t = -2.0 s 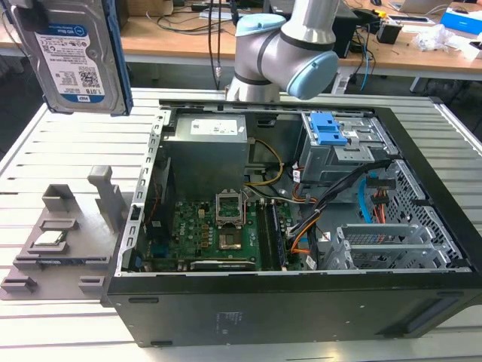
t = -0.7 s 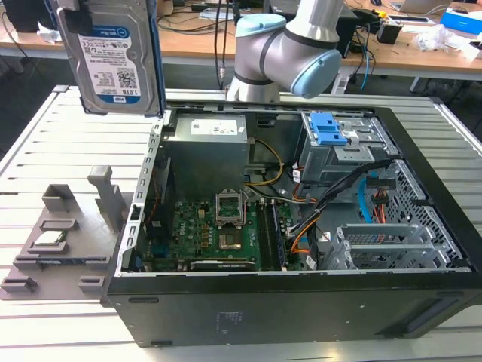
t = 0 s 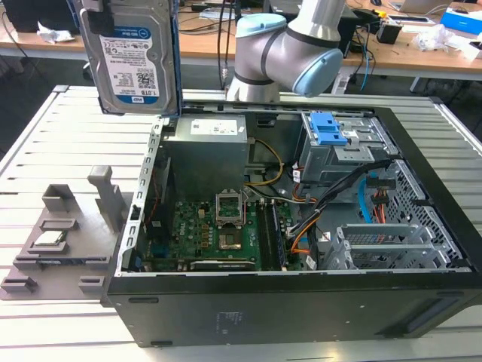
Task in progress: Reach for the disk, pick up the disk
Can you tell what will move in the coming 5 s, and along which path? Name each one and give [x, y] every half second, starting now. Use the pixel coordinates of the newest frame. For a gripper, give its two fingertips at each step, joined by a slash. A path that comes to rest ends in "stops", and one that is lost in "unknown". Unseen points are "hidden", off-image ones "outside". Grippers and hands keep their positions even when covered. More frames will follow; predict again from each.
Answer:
hard disk in blue caddy: [130, 57] [144, 57] [159, 57] [176, 58] [193, 58] [209, 59] [226, 59] [243, 60] [260, 60] [273, 60] [282, 61]
black robot gripper: [102, 35]/[107, 29] [117, 35]/[122, 29] [134, 36]/[137, 30] [153, 36]/[155, 30] [170, 36]/[172, 30] [186, 37]/[188, 31] [204, 38]/[205, 32] [223, 39]/[223, 33] [241, 39]/[241, 33] [255, 40]/[254, 34] [265, 40]/[263, 34]

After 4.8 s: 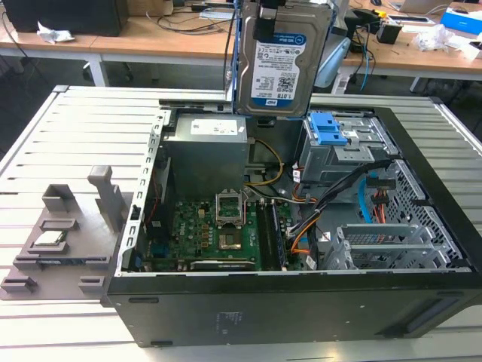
hard disk in blue caddy: [280, 60] [284, 61] [287, 62] [288, 64] [289, 66] [290, 68] [291, 70] [292, 72] [293, 74] [294, 76] [295, 78]
black robot gripper: [263, 40]/[261, 34] [268, 40]/[266, 34] [271, 41]/[269, 35] [271, 43]/[270, 37] [272, 46]/[270, 39] [272, 48]/[271, 41] [273, 49]/[271, 43] [274, 52]/[272, 45] [275, 53]/[272, 47] [275, 55]/[273, 48] [276, 58]/[274, 50]

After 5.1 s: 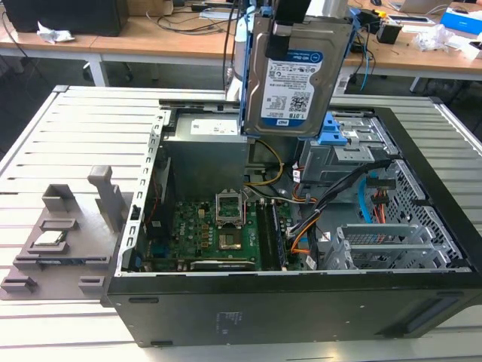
hard disk in blue caddy: [295, 78] [296, 81] [297, 84] [299, 89] [301, 92] [302, 95] [303, 97] [304, 100] [306, 105] [307, 109] [309, 113]
black robot gripper: [276, 58]/[274, 51] [277, 61]/[274, 54] [277, 64]/[275, 57] [278, 69]/[276, 61] [280, 72]/[277, 64] [281, 75]/[278, 67] [281, 77]/[279, 69] [283, 81]/[280, 72] [284, 86]/[281, 77] [285, 90]/[282, 81] [286, 94]/[283, 84]

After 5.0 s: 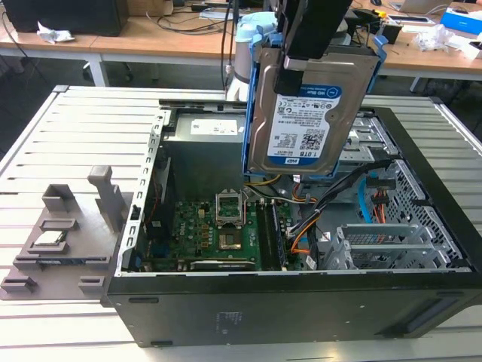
hard disk in blue caddy: [309, 113] [310, 116] [312, 122] [315, 130] [319, 139] [323, 147] [327, 158] [340, 160] [354, 161] [368, 161] [378, 161]
black robot gripper: [286, 94]/[283, 84] [287, 98]/[284, 88] [289, 104]/[286, 94] [291, 111]/[288, 101] [294, 120]/[290, 109] [297, 129]/[292, 117] [301, 142]/[296, 128] [315, 144]/[309, 131] [332, 145]/[325, 131] [348, 145]/[340, 131] [360, 145]/[351, 131]

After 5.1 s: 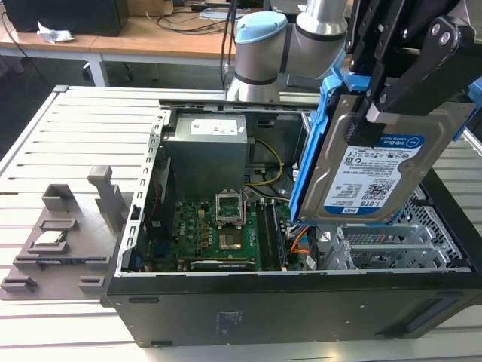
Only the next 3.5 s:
hard disk in blue caddy: [380, 161] [394, 161] [403, 161] [411, 161] [421, 161] [425, 167] [427, 174] [428, 182]
black robot gripper: [362, 145]/[353, 131] [379, 146]/[369, 132] [390, 146]/[379, 132] [398, 146]/[387, 133] [410, 147]/[398, 133] [416, 153]/[404, 140] [419, 161]/[407, 148] [421, 171]/[409, 157]

